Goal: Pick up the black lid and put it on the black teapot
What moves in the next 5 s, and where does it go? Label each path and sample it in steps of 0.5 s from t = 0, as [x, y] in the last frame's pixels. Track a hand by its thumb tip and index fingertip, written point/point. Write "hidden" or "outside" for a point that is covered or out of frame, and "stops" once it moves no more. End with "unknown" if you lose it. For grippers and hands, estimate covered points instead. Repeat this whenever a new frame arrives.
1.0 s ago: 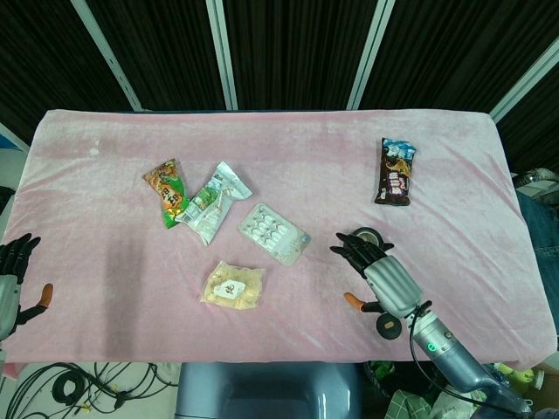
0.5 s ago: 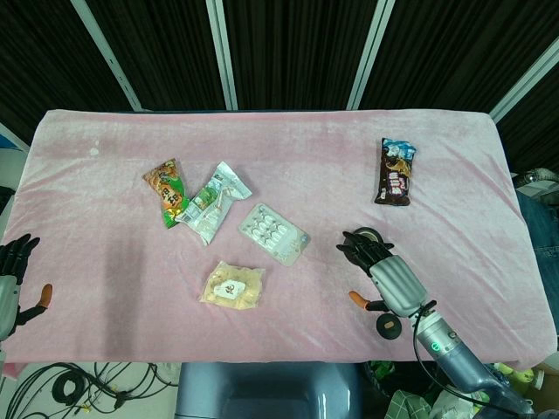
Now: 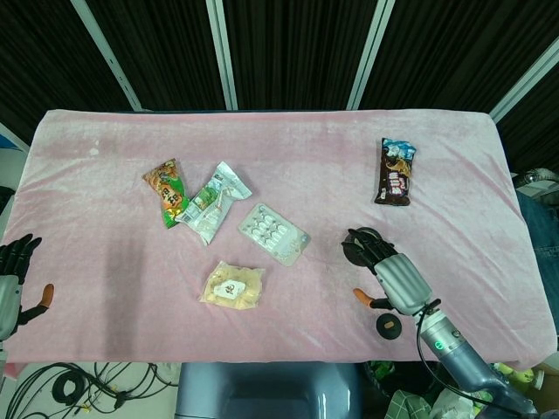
black teapot lid: [389, 326] [389, 326] [389, 326] [389, 326] [389, 326] [390, 326] [390, 325] [390, 325] [389, 325] [389, 321] [391, 311]
right robot hand: [355, 290]/[341, 244] [372, 290]/[361, 244] [390, 315]/[382, 285] [392, 329]/[385, 309] [388, 331]/[384, 317] [388, 328]/[387, 319] [389, 327]/[389, 319] [392, 327]/[391, 318] [390, 328]/[388, 319] [389, 324]/[388, 316] [391, 313]/[390, 305]

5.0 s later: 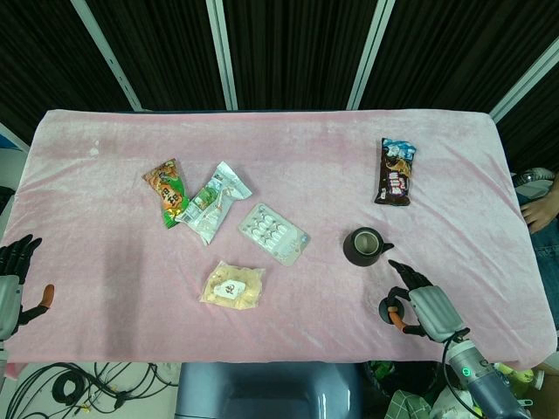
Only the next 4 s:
black teapot lid: [391, 311] [377, 264] [367, 238] stops
right robot hand: [391, 312]/[390, 305] [377, 265]/[376, 258] [366, 237]/[365, 230] [368, 240]/[367, 232] [369, 241]/[368, 233] [366, 243]/[366, 235] [365, 243]/[365, 232] [367, 245]/[362, 212] [392, 247]/[392, 200]

